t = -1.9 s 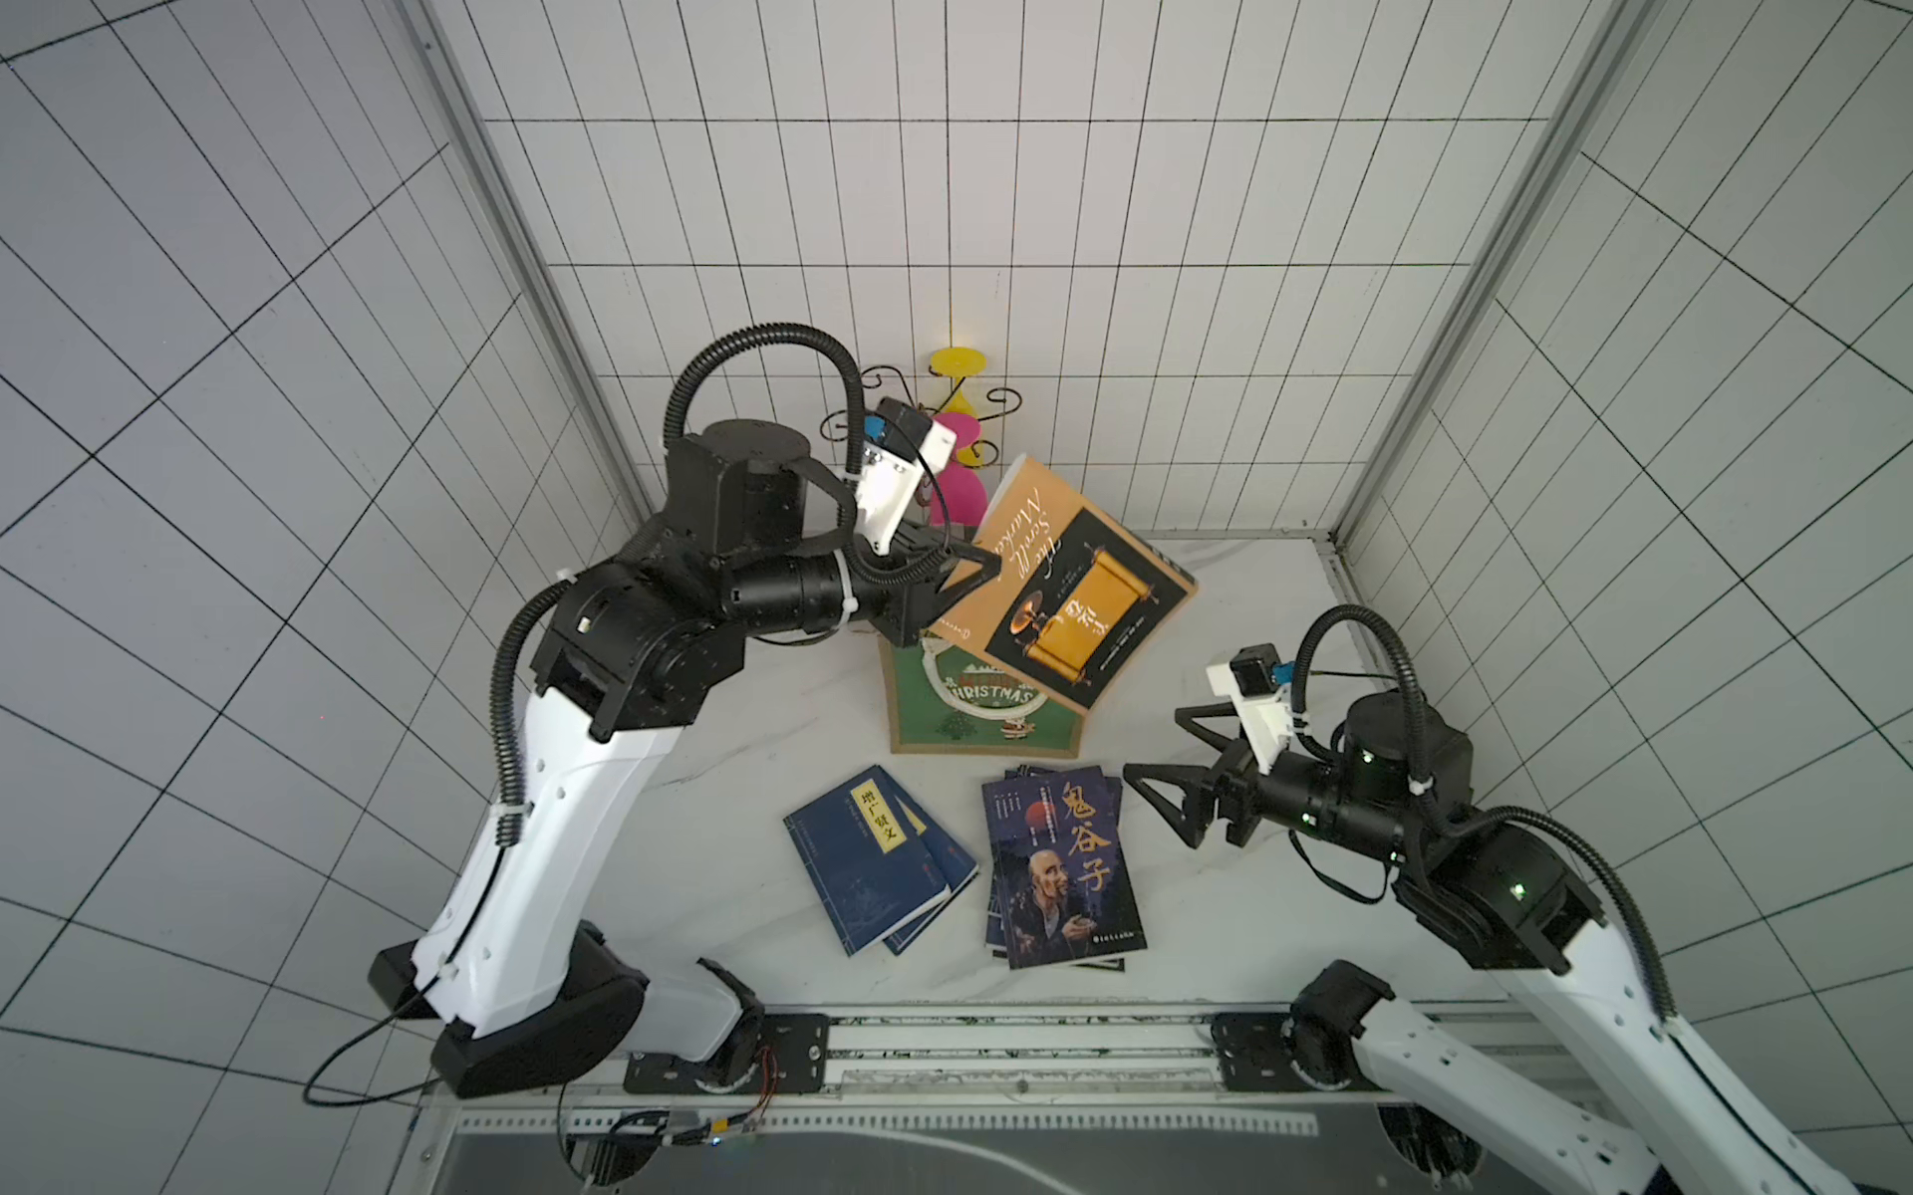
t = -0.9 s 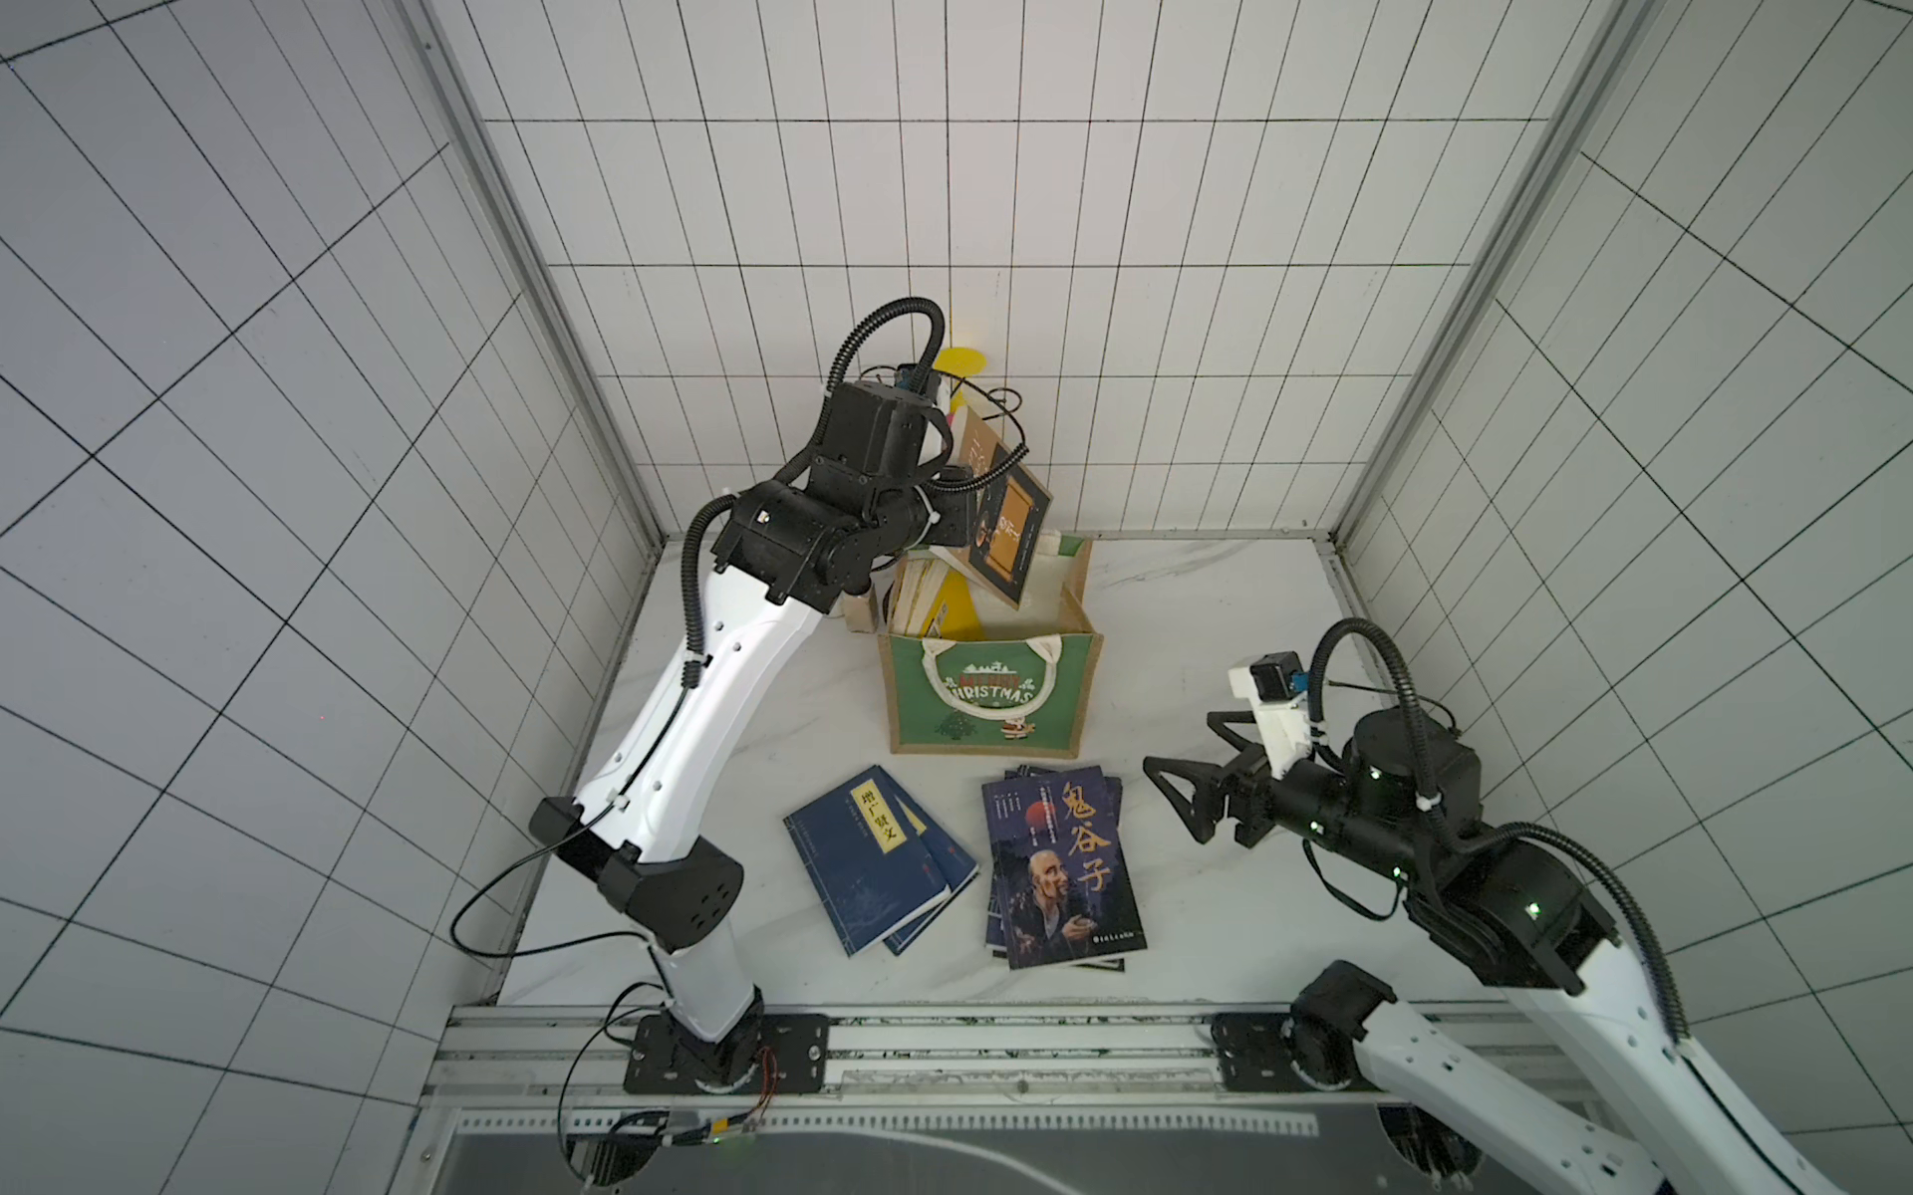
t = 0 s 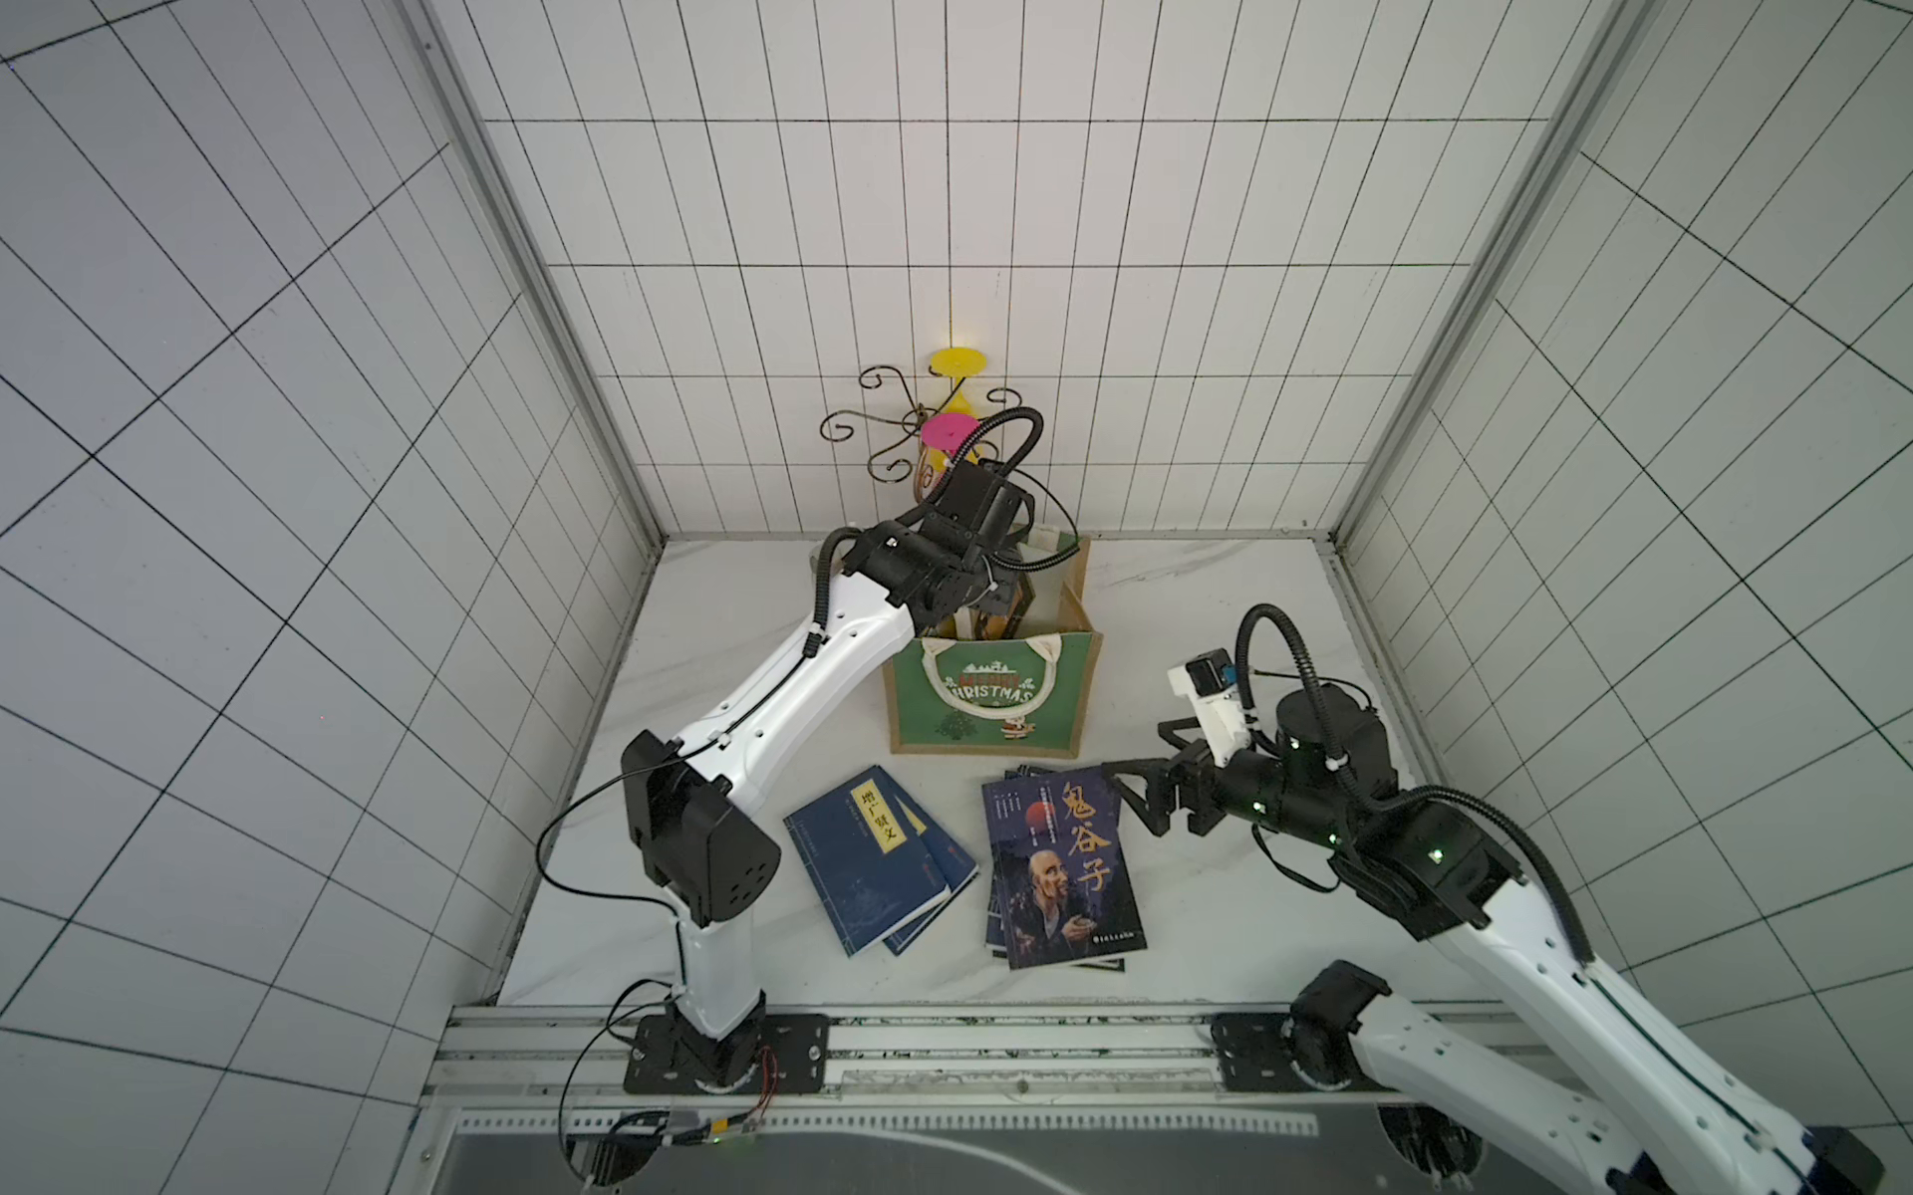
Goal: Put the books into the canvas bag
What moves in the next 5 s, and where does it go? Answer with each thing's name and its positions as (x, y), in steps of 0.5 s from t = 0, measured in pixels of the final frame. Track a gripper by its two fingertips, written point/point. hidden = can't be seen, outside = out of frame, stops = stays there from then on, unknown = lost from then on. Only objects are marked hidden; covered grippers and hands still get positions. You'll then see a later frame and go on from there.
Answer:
purple book with old man portrait: (1064, 869) (1064, 869) (1064, 869) (1064, 869) (1064, 869) (1064, 869) (1064, 869) (1059, 864) (1048, 851) (1022, 839) (1023, 844)
robot's left gripper: (976, 568)/(984, 570) (976, 581)/(984, 583) (988, 580)/(1007, 585) (963, 564)/(1003, 572) (965, 615)/(1037, 648) (961, 821)/(1020, 850) (984, 827)/(1035, 837) (991, 818)/(1030, 823) (1015, 810)/(1035, 813) (1002, 797)/(1006, 800) (1000, 804)/(1003, 808)
robot's right gripper: (1104, 769)/(1159, 731) (1096, 767)/(1151, 732) (1093, 765)/(1148, 731) (1091, 767)/(1147, 733) (1087, 789)/(1144, 764) (1077, 847)/(1131, 830) (1065, 852)/(1115, 834) (1059, 858)/(1107, 839) (1047, 854)/(1092, 833) (1056, 849)/(1091, 822) (1056, 838)/(1062, 805)

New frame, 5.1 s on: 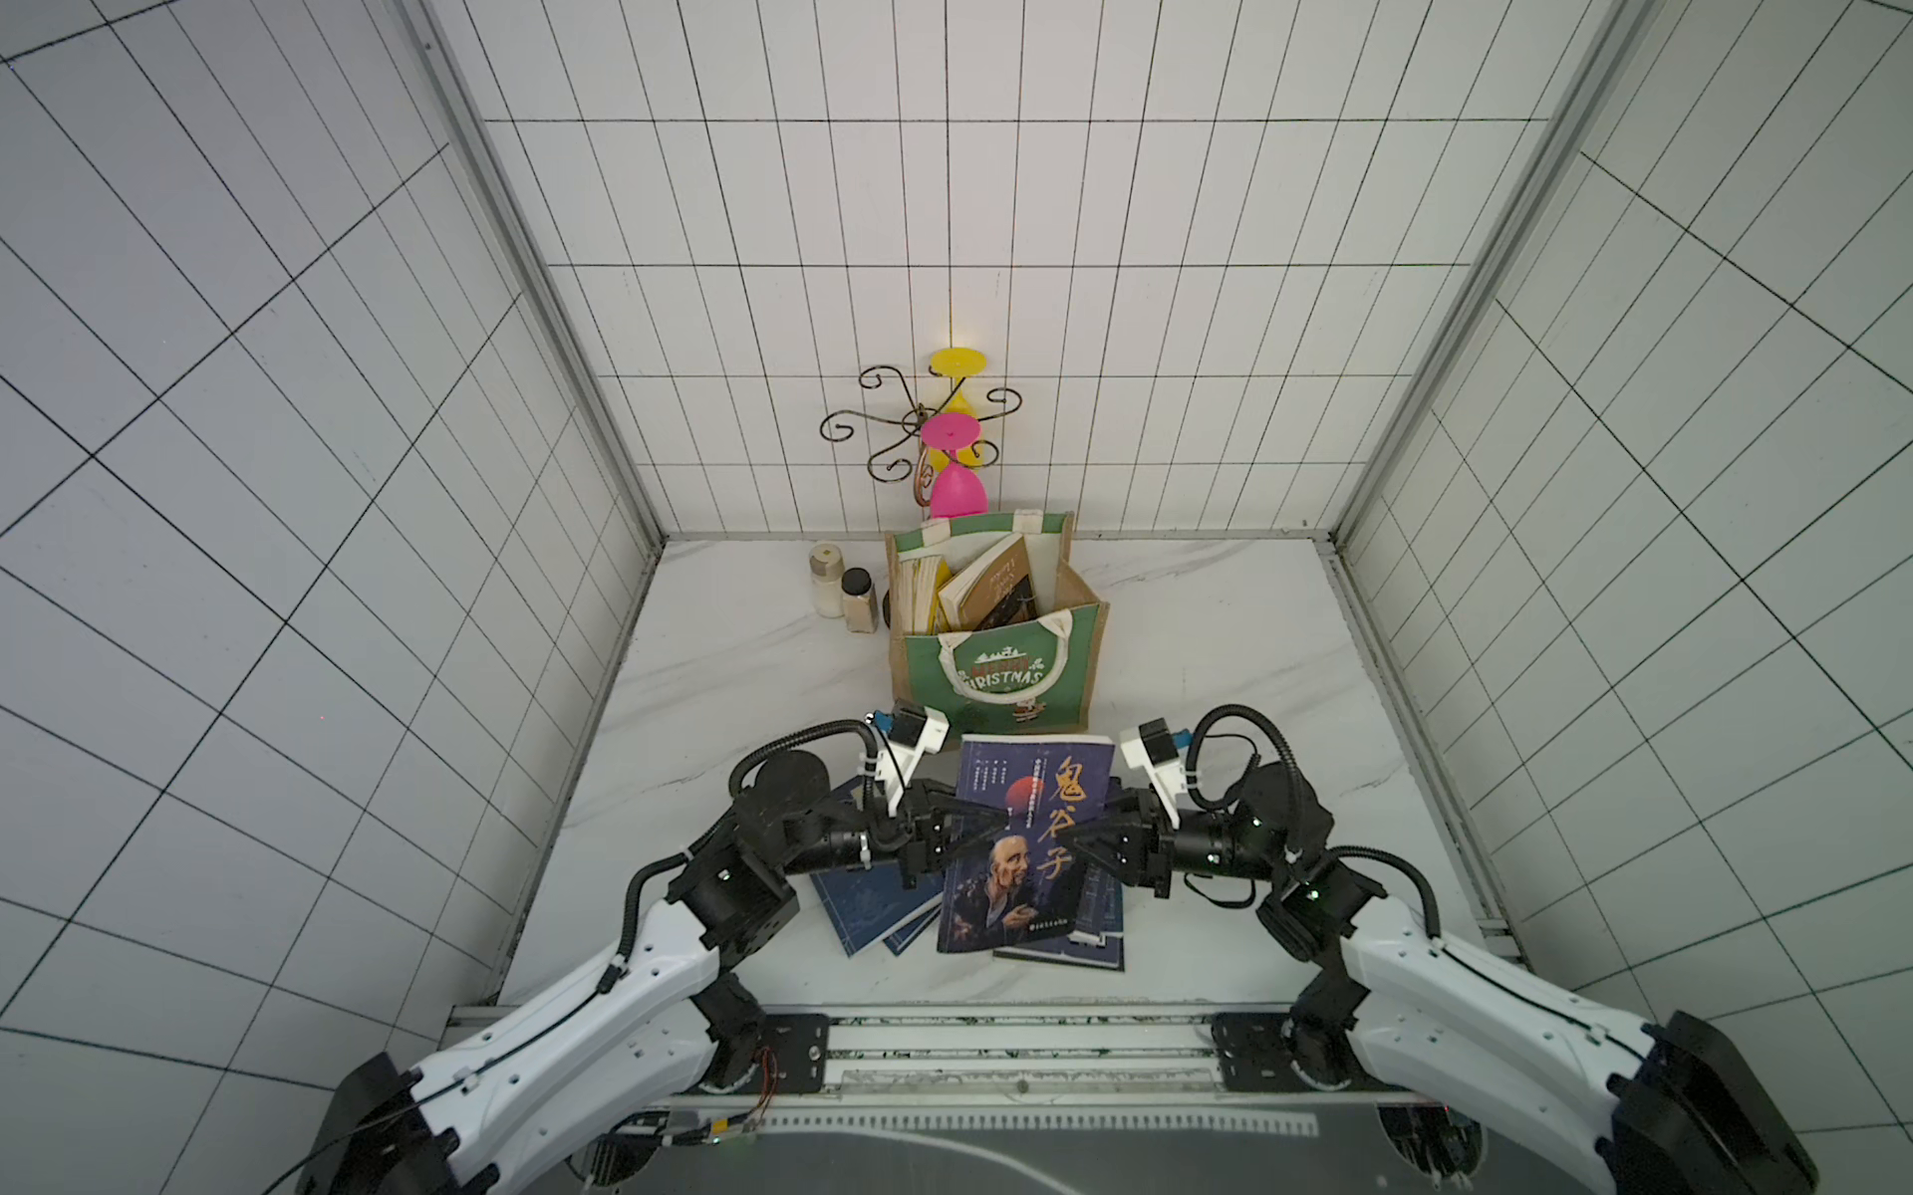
purple book with old man portrait: (1025, 845) (1037, 883) (1050, 931) (1062, 965) (1067, 975) (1063, 964) (1046, 850) (1023, 626) (1012, 509) (1000, 524) (982, 558)
robot's left gripper: (1003, 810)/(1006, 815) (1003, 807)/(1028, 845) (1005, 874)/(1031, 921) (1011, 889)/(1035, 932) (1025, 856)/(1054, 911) (1049, 899)/(1051, 904) (1030, 804)/(1034, 811) (974, 545)/(981, 548) (989, 478)/(997, 480) (974, 475)/(982, 477) (972, 535)/(980, 539)
robot's right gripper: (1058, 831)/(1059, 816) (1062, 885)/(1061, 878) (1080, 922)/(1080, 916) (1088, 950)/(1088, 943) (1098, 963)/(1099, 956) (1098, 963)/(1099, 957) (1078, 888)/(1103, 845) (1093, 806)/(1139, 770) stops

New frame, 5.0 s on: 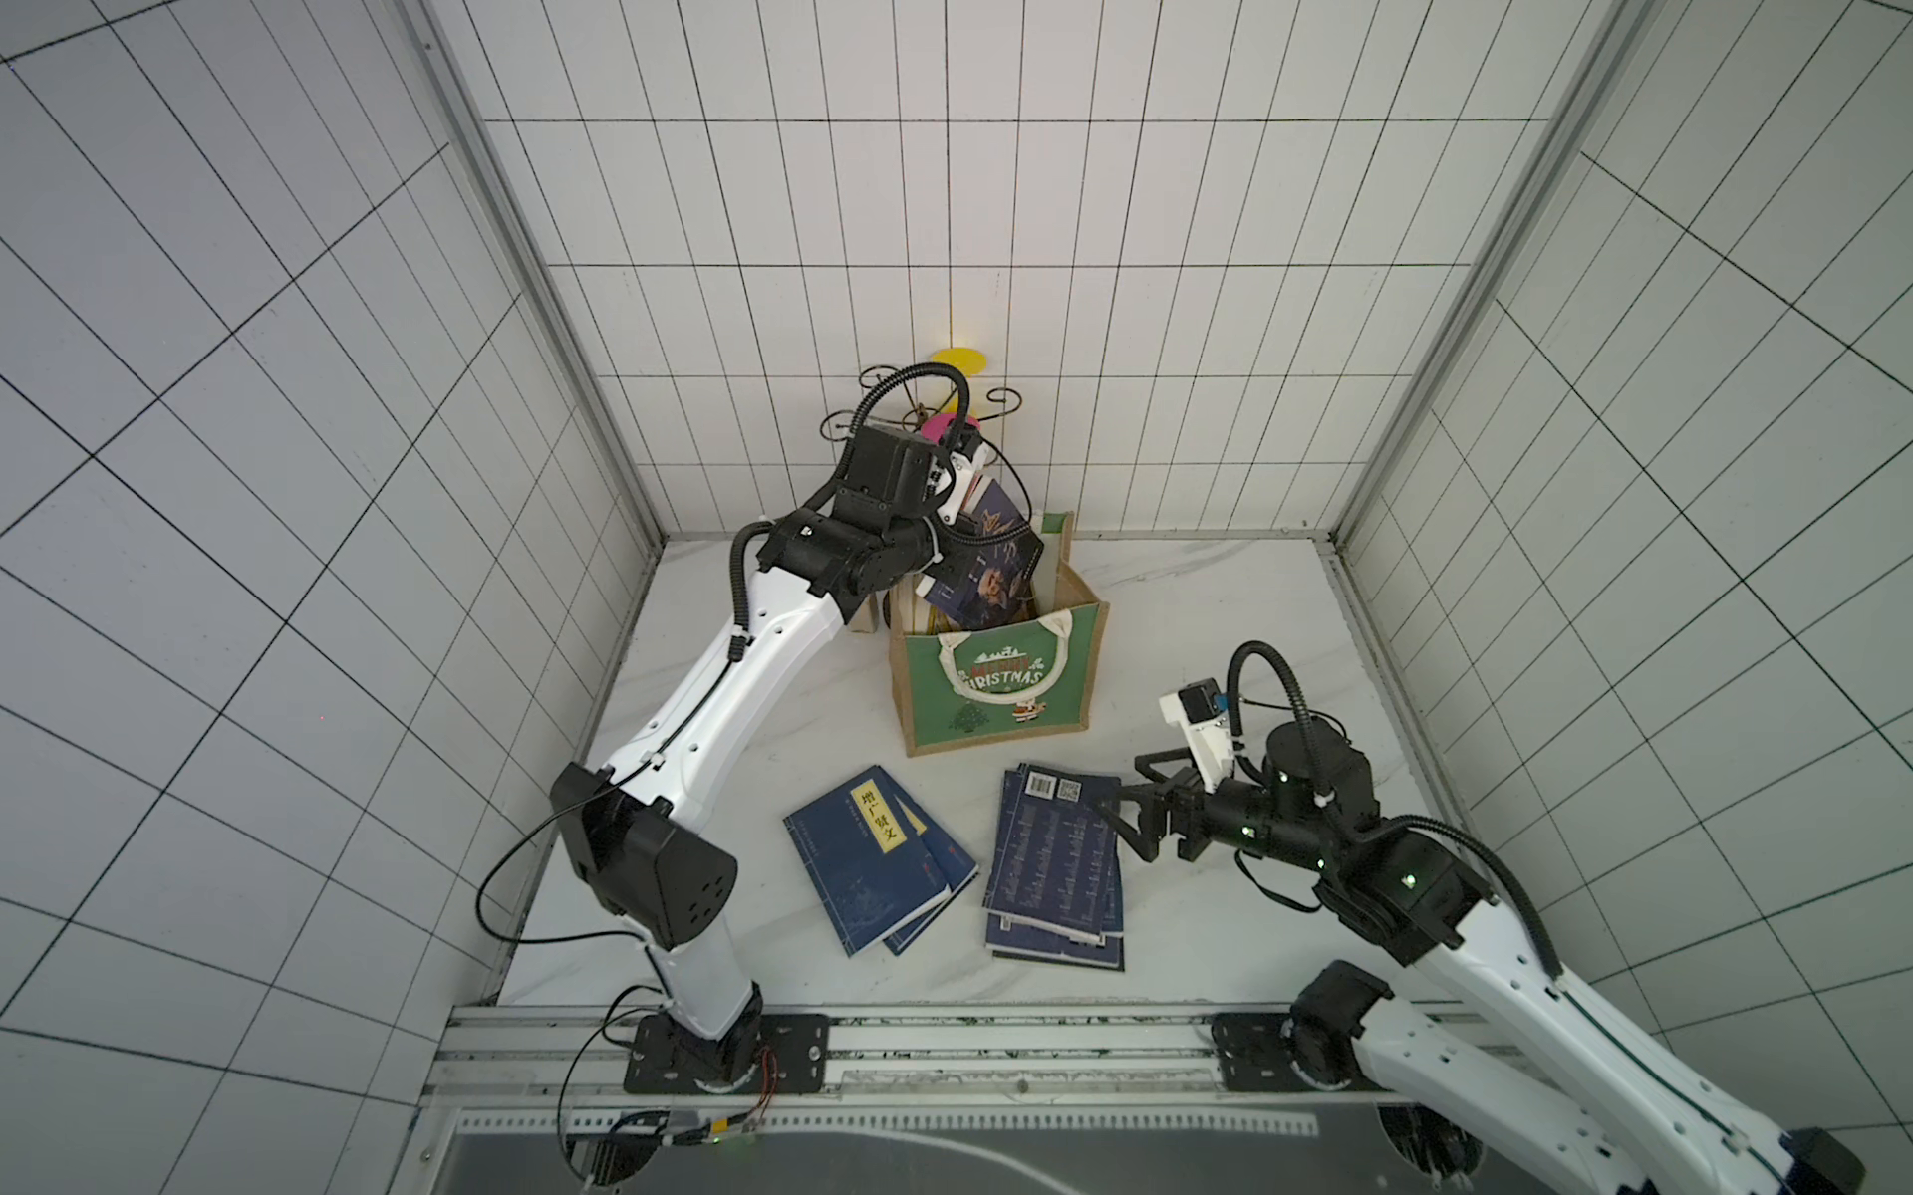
purple book with old man portrait: (980, 556) (998, 592) stops
dark blue book with QR codes: (1055, 851) (1055, 851) (1055, 851) (1055, 851) (1055, 851) (1055, 851) (1055, 851) (1071, 854) (1091, 855) stops
robot's left gripper: (970, 531)/(978, 534) (1003, 579)/(1010, 583) (1002, 585)/(1018, 595) (976, 543)/(1027, 567) (956, 658)/(1021, 699) (994, 830)/(1050, 872) (1001, 828)/(1061, 861) (1025, 844)/(1081, 881) (1037, 856)/(1092, 892) (1053, 854)/(1106, 890) (1027, 814)/(1073, 843)
robot's right gripper: (1090, 796)/(1135, 764) (1089, 796)/(1134, 764) (1087, 794)/(1133, 764) (1083, 794)/(1129, 766) (1096, 786)/(1150, 779) (1097, 819)/(1151, 825) (1095, 825)/(1149, 833) (1089, 827)/(1140, 834) (1093, 820)/(1136, 822) (1098, 824)/(1121, 824) (1106, 832)/(1110, 832)

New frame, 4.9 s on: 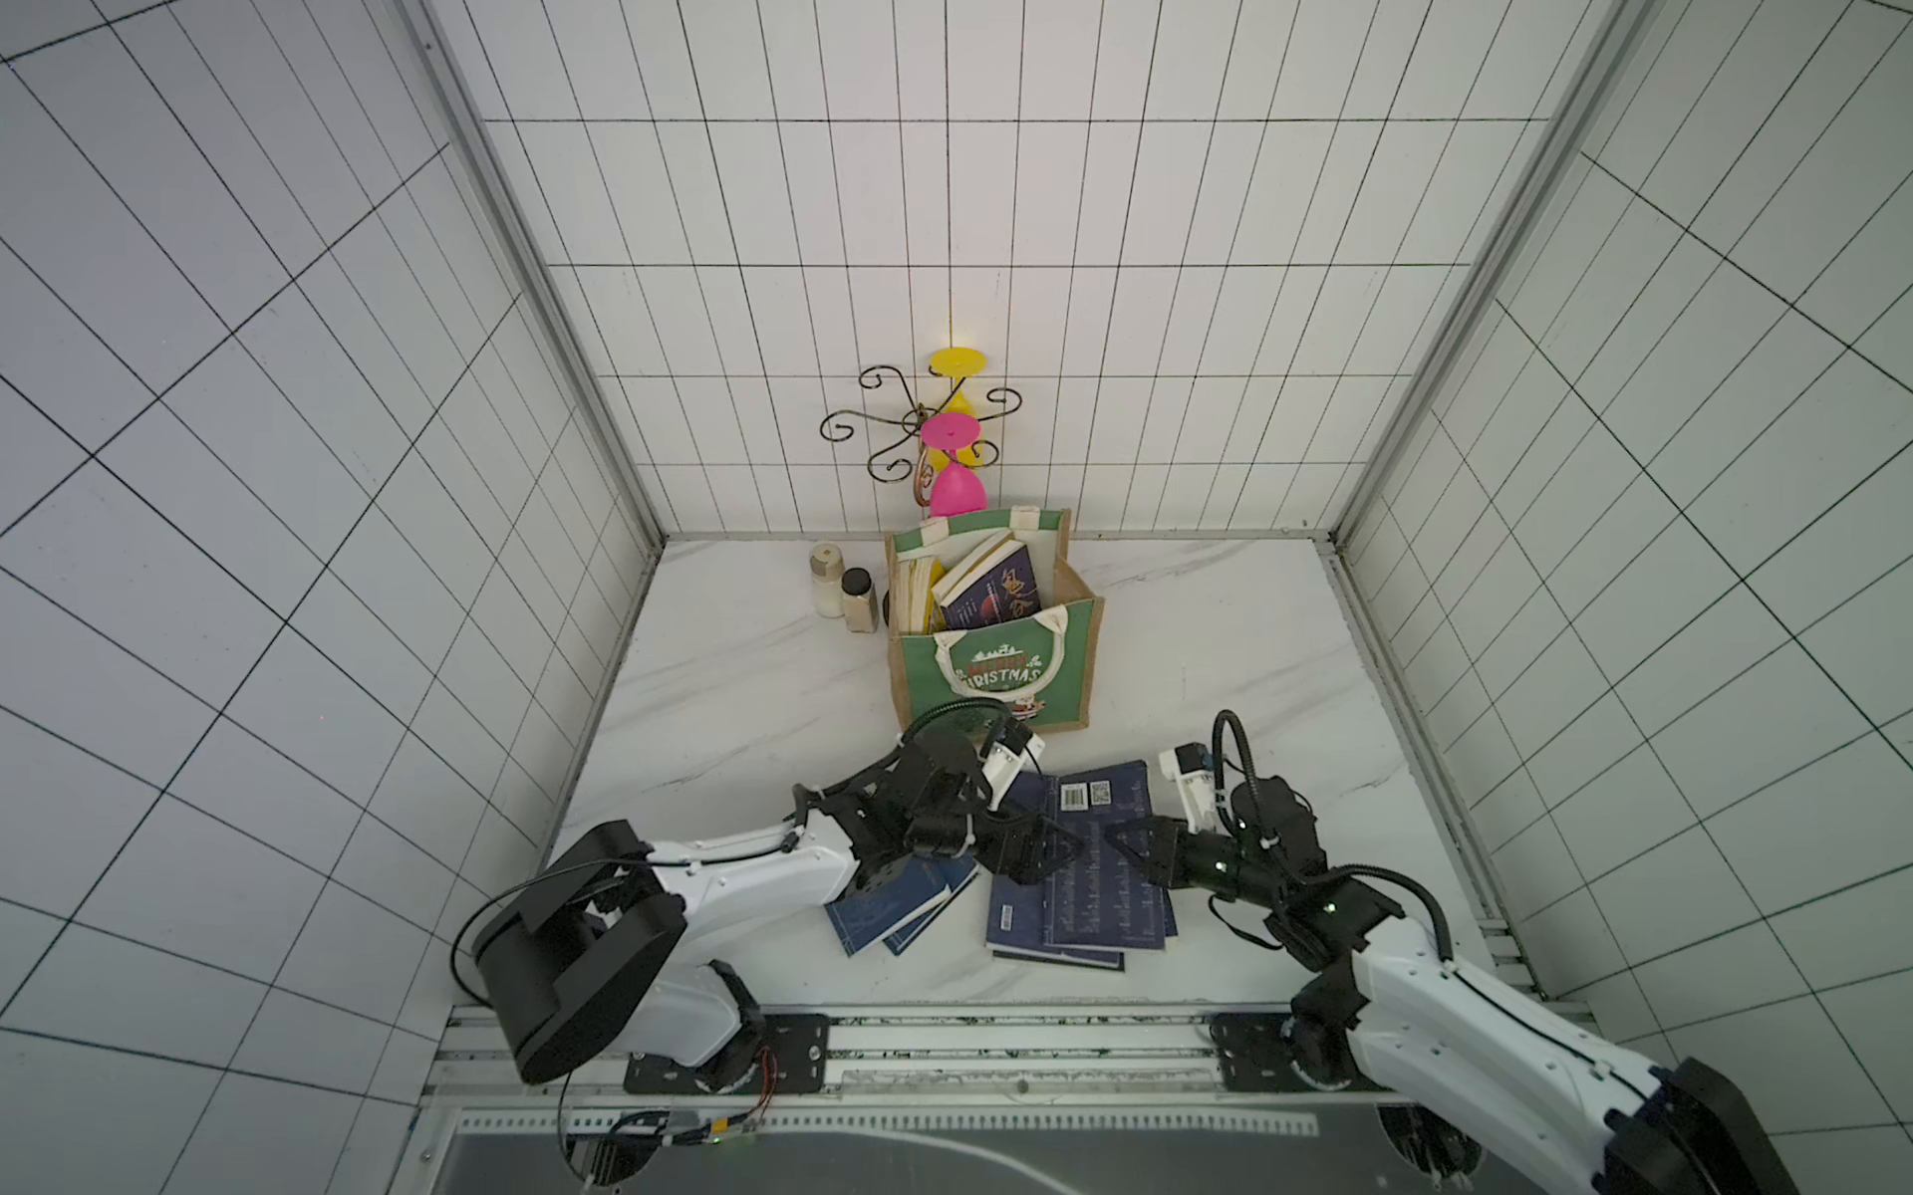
dark blue book with QR codes: (1103, 854) (1095, 867) (1087, 868) (1076, 864) (1065, 864) (1067, 912) (1063, 940) (1053, 837) (1033, 591) (1011, 507) (1000, 531)
robot's left gripper: (1035, 819)/(1081, 849) (1027, 830)/(1066, 860) (1049, 827)/(1067, 848) (1046, 836)/(1051, 841) (1039, 838)/(1044, 844) (1048, 818)/(1076, 860) (1040, 877)/(1064, 916) (1051, 806)/(1057, 814) (1007, 494)/(1018, 498) (988, 493)/(999, 496) (958, 504)/(968, 507)
robot's right gripper: (1107, 832)/(1111, 832) (1095, 836)/(1097, 834) (1092, 843)/(1093, 841) (1091, 849)/(1103, 832) (1087, 863)/(1096, 836) (1079, 912)/(1075, 905) (1077, 939)/(1075, 932) (1075, 885)/(1080, 839) (1100, 834)/(1140, 808) stops

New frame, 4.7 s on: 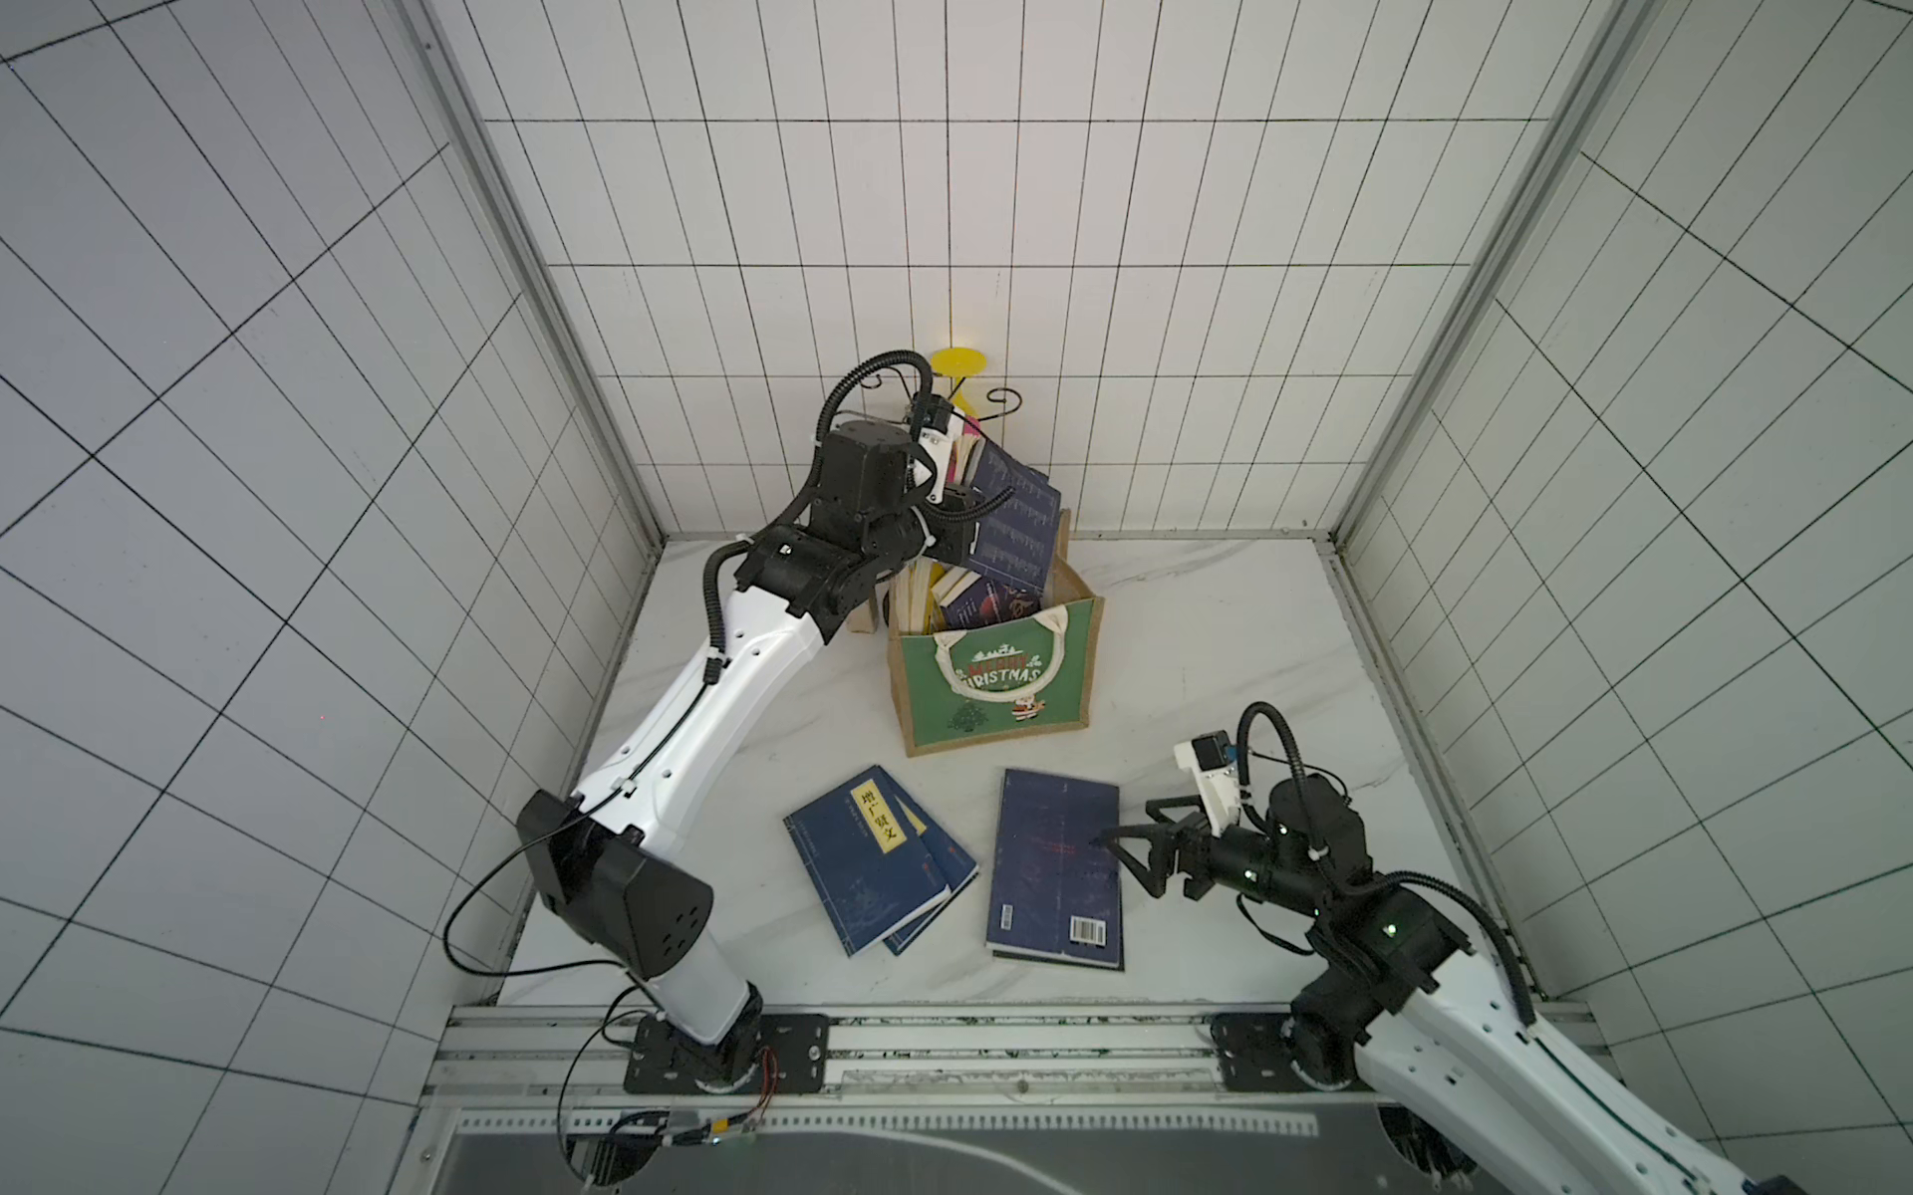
dark blue book with QR codes: (1001, 517) (999, 540) (997, 563) (1000, 585) (1010, 606) stops
robot's left gripper: (971, 498)/(982, 500) (962, 517)/(972, 520) (996, 550)/(1006, 554) (1008, 566)/(1017, 570) (1020, 586)/(1042, 598) (989, 521)/(1052, 550) (968, 764)/(1028, 807) (983, 832)/(1042, 864) (1004, 841)/(1062, 873) (1026, 848)/(1082, 881) (1033, 851)/(1088, 884)
robot's right gripper: (1102, 834)/(1145, 809) (1099, 835)/(1144, 813) (1099, 836)/(1143, 814) (1098, 837)/(1143, 815) (1098, 837)/(1143, 816) (1095, 837)/(1142, 819) (1095, 832)/(1149, 825) (1089, 829)/(1142, 827) (1088, 841)/(1140, 842) (1091, 854)/(1133, 856) (1103, 841)/(1110, 841)

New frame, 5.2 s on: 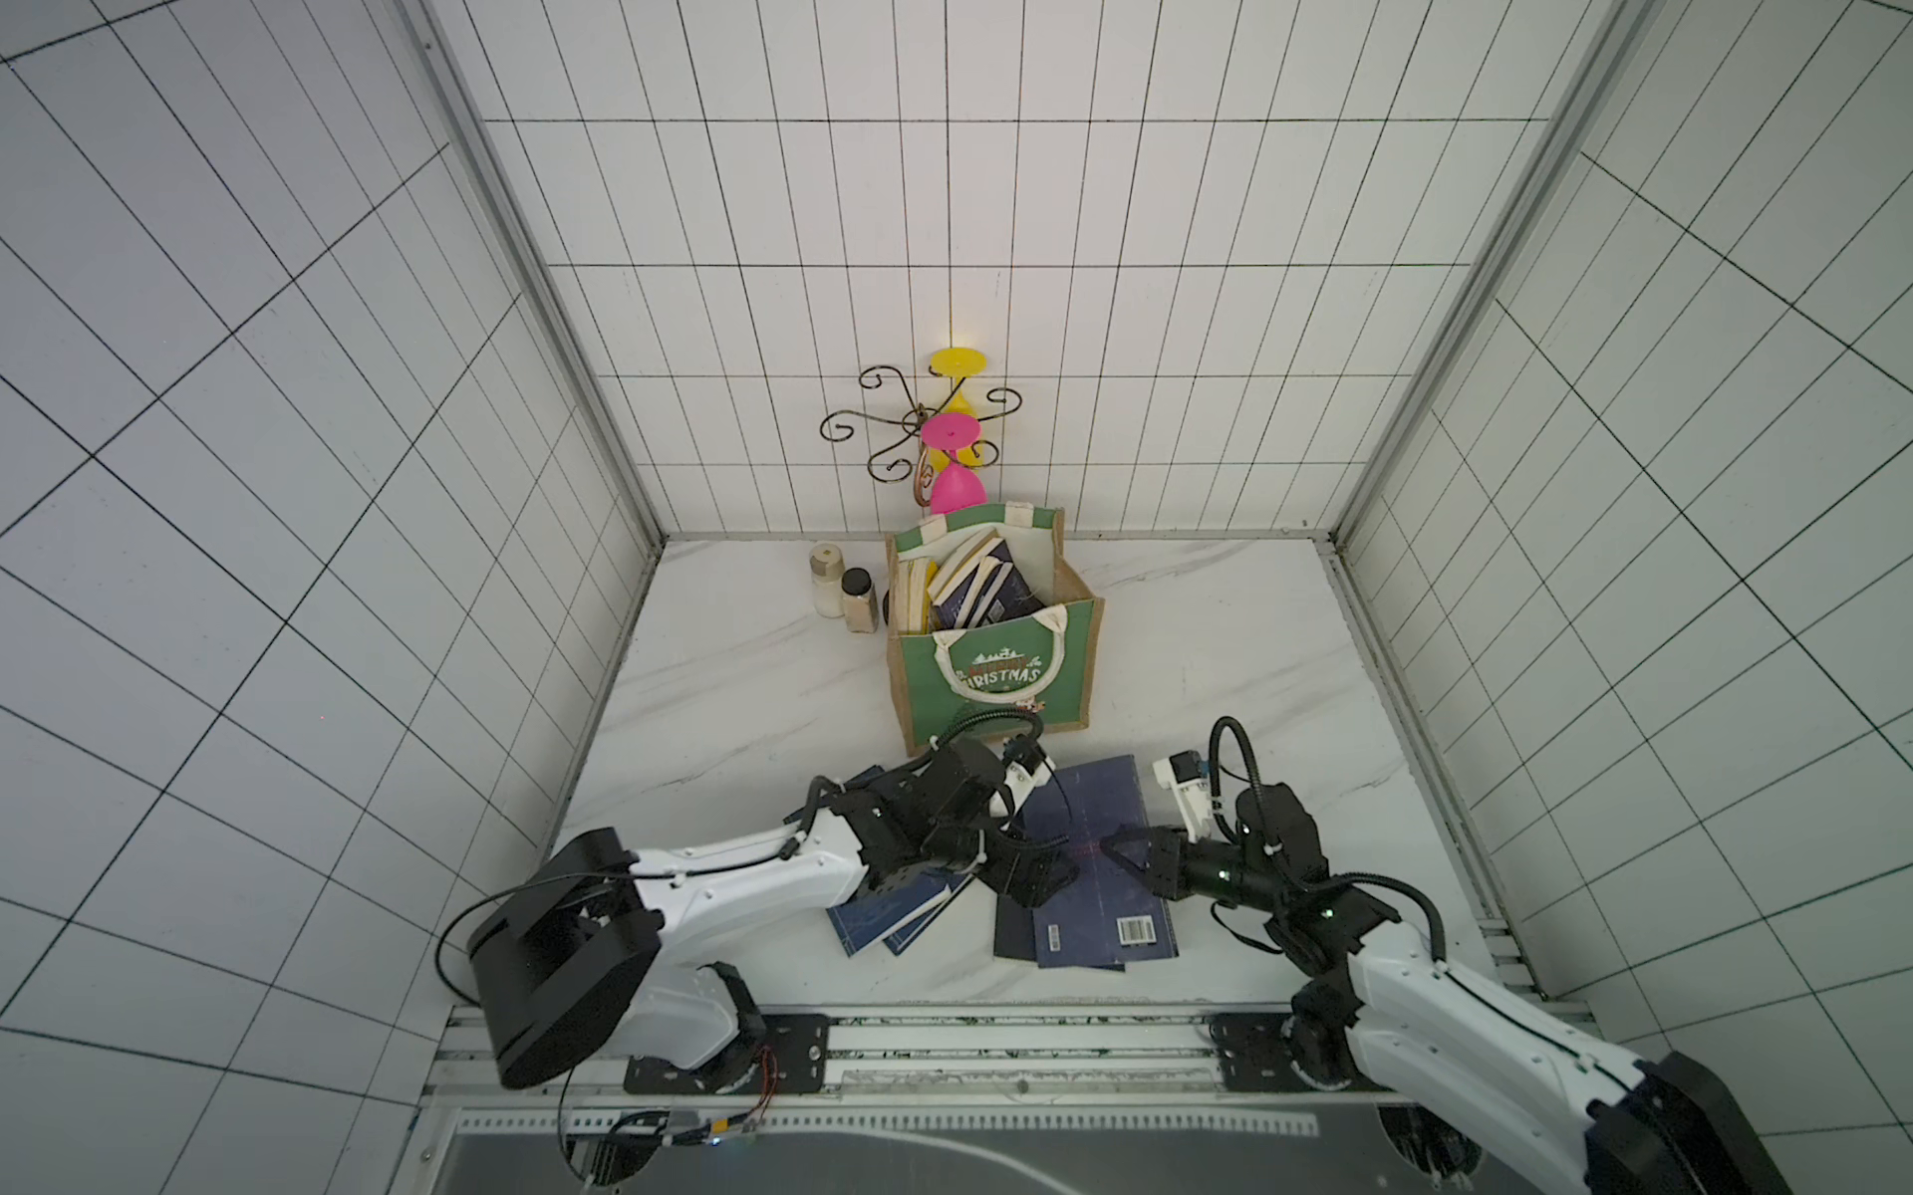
blue book with barcode: (1094, 860) (1088, 911) (1085, 944) (1055, 766) (1025, 588) (1010, 510) (1000, 532) (1000, 565) (1006, 584) (1005, 594) (998, 600)
robot's left gripper: (1019, 835)/(1074, 872) (986, 747)/(1039, 812) (1014, 826)/(1048, 907) (1025, 865)/(1028, 875) (984, 607)/(992, 613) (969, 487)/(978, 490) (973, 536)/(982, 540) (987, 566)/(996, 569) (1006, 592)/(1013, 594) (1006, 573)/(1032, 582) (923, 618)/(983, 640)
robot's right gripper: (1102, 843)/(1107, 842) (1093, 888)/(1093, 883) (1096, 927)/(1091, 919) (1091, 900)/(1085, 884) (1091, 842)/(1106, 796) (1094, 828)/(1117, 788) (1090, 828)/(1114, 790) (1088, 828)/(1113, 791) stops

